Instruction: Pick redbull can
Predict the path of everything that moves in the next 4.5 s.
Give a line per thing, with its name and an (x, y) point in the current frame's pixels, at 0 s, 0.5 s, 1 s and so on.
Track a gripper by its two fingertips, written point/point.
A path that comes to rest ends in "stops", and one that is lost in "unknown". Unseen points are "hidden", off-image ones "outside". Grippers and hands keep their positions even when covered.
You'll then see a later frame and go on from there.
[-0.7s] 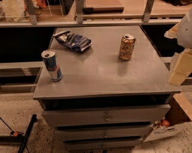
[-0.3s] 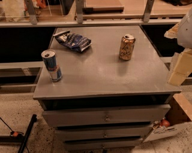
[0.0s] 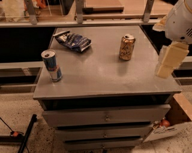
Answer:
robot gripper: (160, 77)/(153, 28) (129, 66)/(121, 19) (109, 62)/(100, 16) (95, 63)/(85, 17) (80, 65)/(71, 24) (70, 69)/(63, 32) (62, 70)/(58, 38) (56, 69)/(53, 44) (49, 68)/(48, 50) (46, 67)/(47, 51)

